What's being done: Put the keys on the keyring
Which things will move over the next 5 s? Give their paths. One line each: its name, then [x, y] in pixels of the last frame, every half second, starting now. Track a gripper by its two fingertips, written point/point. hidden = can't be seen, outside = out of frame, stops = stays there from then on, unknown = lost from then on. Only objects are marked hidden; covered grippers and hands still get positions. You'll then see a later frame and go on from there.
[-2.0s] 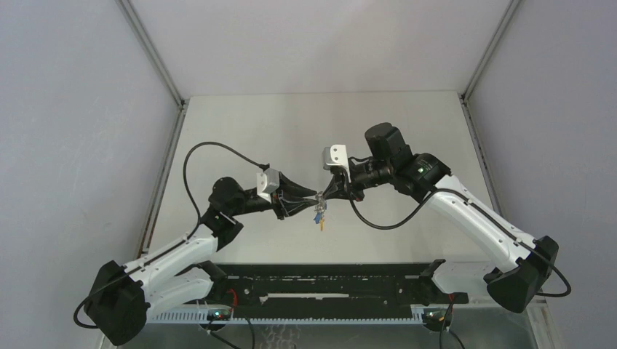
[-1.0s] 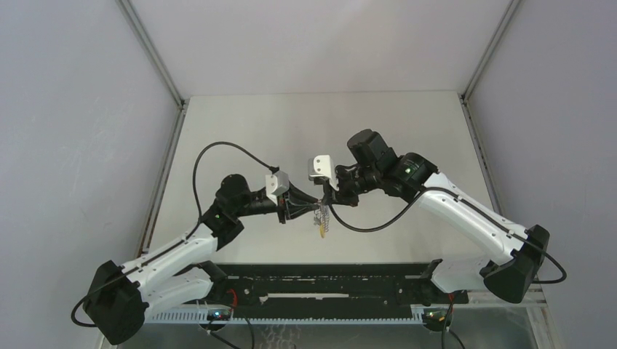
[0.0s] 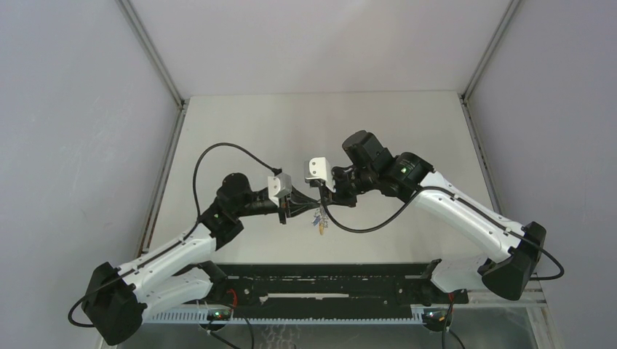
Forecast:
key with blue tag: [316, 219] [319, 210] [321, 201] [320, 201] [319, 201] [319, 202] [319, 203] stops
robot's left gripper: [319, 203]/[319, 203] [317, 196]/[317, 196] [317, 192]/[317, 192] [316, 191]/[316, 191] [315, 192]/[315, 192] [313, 192]/[313, 192] [315, 195]/[315, 195] [315, 194]/[315, 194] [315, 192]/[316, 196] [311, 190]/[314, 201] [310, 187]/[314, 198]
robot's right gripper: [321, 203]/[321, 203] [327, 197]/[327, 191] [323, 193]/[323, 187] [321, 190]/[321, 190] [323, 189]/[323, 188] [322, 191]/[322, 188] [324, 193]/[323, 186] [318, 194]/[317, 189] [319, 194]/[319, 193] [319, 189]/[319, 189] [321, 195]/[321, 195]

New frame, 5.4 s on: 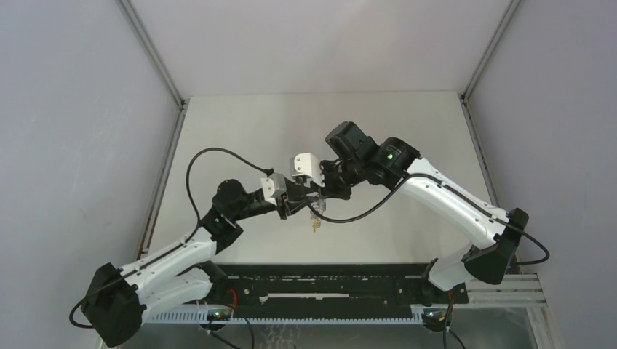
robot's right gripper: [320, 197]/[320, 197] [319, 197]/[319, 197] [320, 195]/[320, 192] [332, 187]/[333, 180] [322, 186]/[321, 180] [320, 186]/[319, 184] [320, 187]/[320, 187] [316, 198]/[316, 195] [323, 197]/[323, 191] [315, 196]/[314, 190] [313, 198]/[312, 194]

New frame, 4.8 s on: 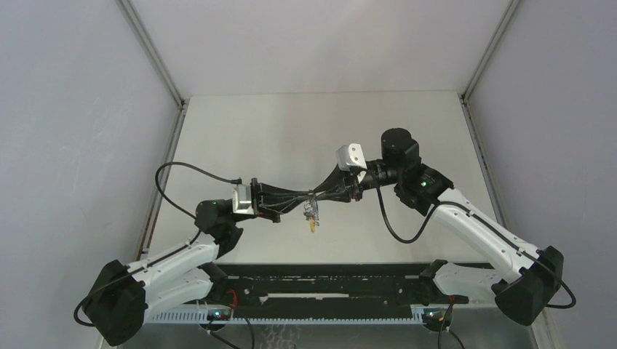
metal keyring with yellow sleeve: [311, 211] [310, 211] [313, 209] [324, 208] [328, 211] [322, 215] [320, 214] [320, 209] stops
key with blue tag: [315, 206] [318, 206] [317, 206] [321, 212] [327, 215] [327, 211] [325, 209] [321, 208] [320, 210] [322, 202] [317, 208]
robot's left gripper: [312, 194]/[312, 194] [313, 194]/[313, 194] [310, 189]/[313, 198] [310, 192]/[314, 203] [319, 194]/[321, 203] [323, 198]/[323, 202] [323, 199]/[323, 199] [319, 191]/[319, 191] stops
robot's right gripper: [314, 198]/[313, 192] [312, 198]/[312, 196] [318, 188]/[318, 188] [328, 195]/[328, 195] [329, 200]/[329, 199] [327, 202]/[326, 201] [328, 200]/[327, 197] [335, 192]/[336, 184] [324, 192]/[323, 184] [322, 191]/[322, 190] [321, 191]/[321, 191]

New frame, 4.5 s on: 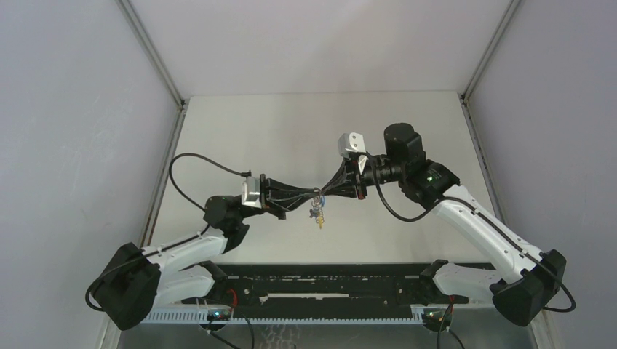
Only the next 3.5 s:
metal keyring with yellow sleeve: [318, 208] [318, 208] [316, 208] [314, 208] [305, 208] [318, 198] stops
key with blue tag: [322, 201] [316, 208] [315, 206] [313, 204] [306, 206] [327, 190] [329, 183] [330, 179]
robot's left gripper: [317, 191]/[317, 191] [316, 191]/[316, 191] [315, 192]/[315, 192] [313, 189]/[313, 189] [307, 193]/[307, 193] [324, 173]/[325, 174] [317, 162]/[326, 167] [253, 164]/[278, 171]
robot's right gripper: [322, 191]/[322, 190] [321, 191]/[321, 191] [319, 192]/[319, 192] [331, 183]/[334, 175] [349, 195]/[362, 183] [359, 183]/[378, 173] [361, 179]/[385, 169] [377, 185]/[405, 176]

